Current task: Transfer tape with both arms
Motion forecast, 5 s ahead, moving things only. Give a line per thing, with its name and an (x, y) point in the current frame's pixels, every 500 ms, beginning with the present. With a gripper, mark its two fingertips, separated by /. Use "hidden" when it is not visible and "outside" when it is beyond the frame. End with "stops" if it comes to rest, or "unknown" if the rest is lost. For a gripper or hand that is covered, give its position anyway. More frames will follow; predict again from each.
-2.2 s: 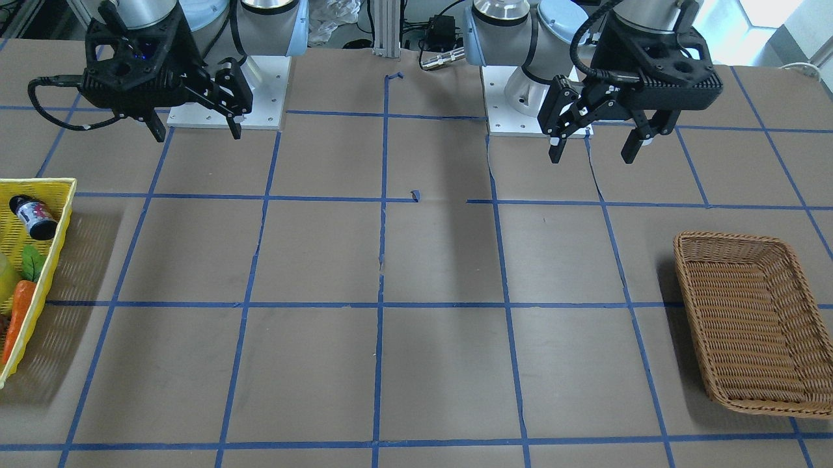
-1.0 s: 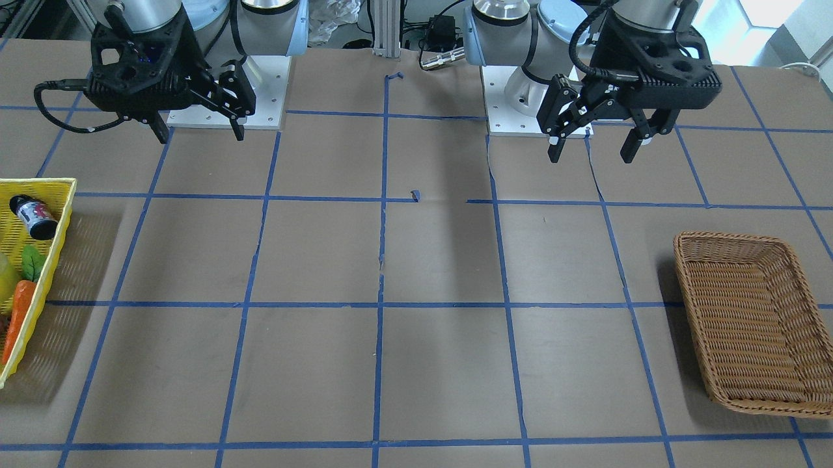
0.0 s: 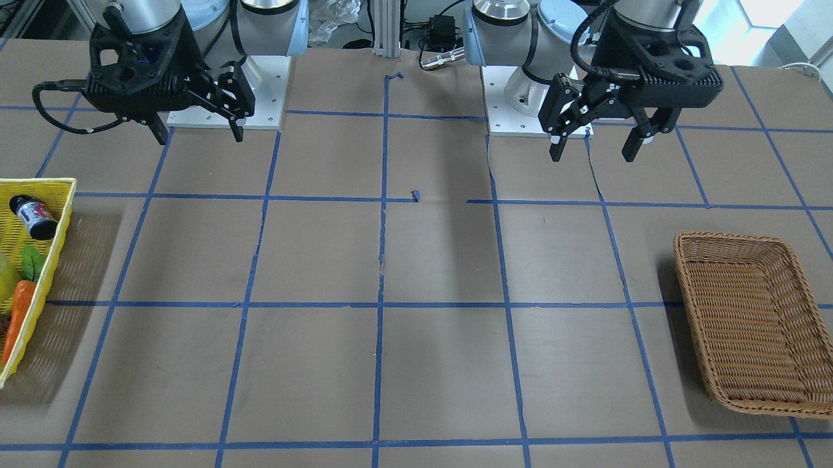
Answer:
robot's right gripper: (235, 138)/(165, 141) (234, 139)/(164, 141) (233, 139)/(163, 141) (232, 139)/(162, 142) (233, 139)/(162, 141) (232, 140)/(161, 142) (171, 160)/(99, 156) (75, 172)/(2, 163) outside outside outside

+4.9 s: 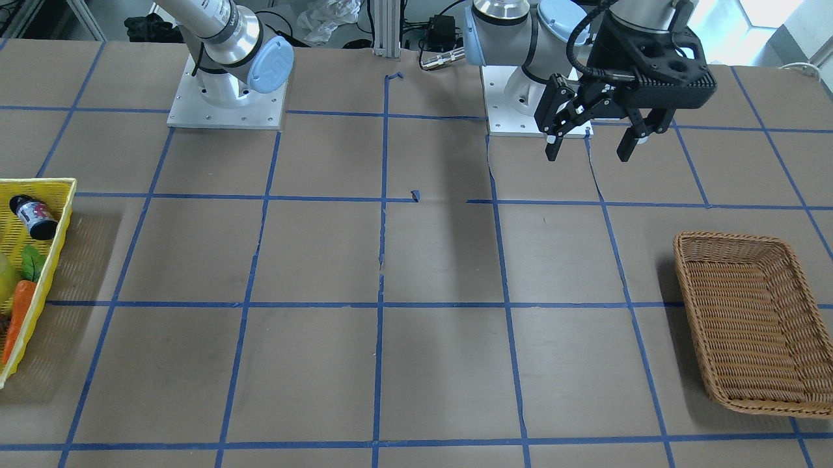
yellow tape roll: (1, 279) (1, 279) (1, 279) (54, 280) (123, 280) (192, 281) (305, 276) (386, 271) (392, 268) stops
robot's left gripper: (618, 158)/(552, 158) (618, 158)/(552, 158) (618, 158)/(552, 158) (619, 158)/(553, 157) (618, 158)/(552, 157) (619, 159)/(554, 158) (632, 161)/(567, 161) (645, 162)/(580, 164) (649, 163)/(585, 165) (649, 174)/(585, 178) (548, 240)/(490, 241)
robot's right gripper: outside outside outside outside outside (199, 295)/(190, 288) (362, 294)/(354, 286) (412, 277)/(404, 270) (414, 282)/(388, 262) (329, 284)/(284, 259) (237, 222)/(175, 210)

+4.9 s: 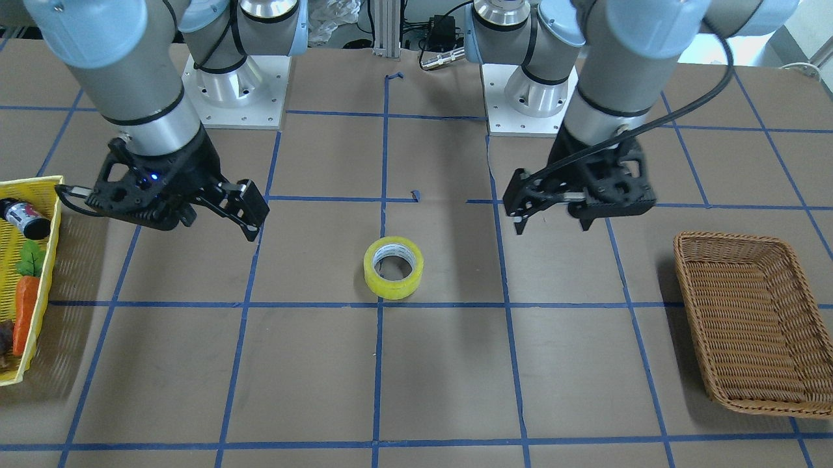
yellow tape roll: (393, 268) (393, 268) (393, 268) (393, 268) (434, 277) (497, 291) (562, 303) (631, 314) (700, 325) (743, 332) (737, 333)
robot's left gripper: (580, 224)/(520, 228) (467, 251)/(414, 248) (444, 262)/(397, 259) (438, 276)/(395, 273) (421, 280)/(408, 279) (472, 289)/(460, 289) (632, 304)/(620, 305) (738, 309)/(727, 308) (785, 331)/(774, 329) (772, 341)/(758, 338) (772, 326)/(718, 310)
robot's right gripper: (253, 241)/(196, 226) (209, 185)/(144, 178) (211, 179)/(146, 173) (211, 175)/(145, 171) stops

